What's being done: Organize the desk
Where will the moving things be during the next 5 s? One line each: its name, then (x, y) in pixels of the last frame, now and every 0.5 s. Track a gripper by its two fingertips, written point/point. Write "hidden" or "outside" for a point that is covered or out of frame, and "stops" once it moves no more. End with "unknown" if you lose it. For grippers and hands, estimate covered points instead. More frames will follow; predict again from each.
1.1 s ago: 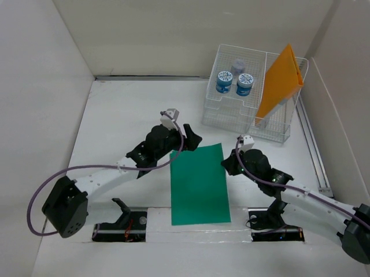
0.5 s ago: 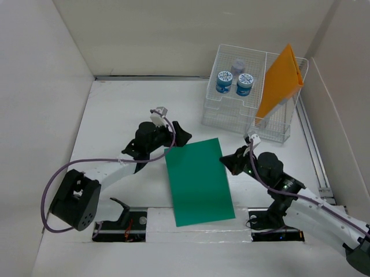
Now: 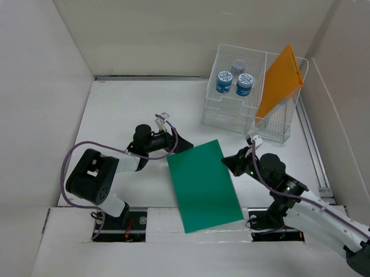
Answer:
green folder: (204, 186) (204, 185) (206, 184) (210, 184) (209, 186) (200, 193) (195, 191) (208, 143) (270, 71) (299, 49) (296, 54)
robot's left gripper: (184, 142)/(193, 145) (192, 145)/(196, 150) (193, 147)/(195, 151) (196, 152)/(196, 153) (200, 152)/(200, 153) (198, 156)/(198, 156) (197, 156)/(197, 156) (167, 99)/(177, 109) (150, 116)/(164, 119) (137, 128)/(156, 133) (135, 131)/(155, 136)
robot's right gripper: (222, 158)/(222, 158) (221, 156)/(221, 156) (220, 151)/(220, 151) (219, 148)/(221, 147) (211, 161)/(222, 152) (204, 176)/(208, 168) (204, 177)/(204, 176) (213, 148)/(214, 146) (280, 66)/(282, 66) (316, 49)/(319, 50) (295, 55)/(297, 55)

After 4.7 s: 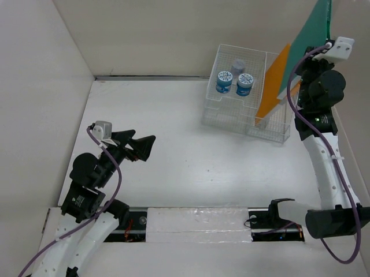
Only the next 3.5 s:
green folder: (305, 47) (290, 60) (277, 71) (275, 75) (275, 80) (274, 84) stops
robot's right gripper: (310, 46)/(312, 46) (289, 63)/(291, 64) (276, 73)/(278, 74) (273, 81)/(275, 81) (271, 84)/(273, 84) (263, 88)/(279, 94) (274, 77)/(294, 85) (233, 112)/(247, 101)

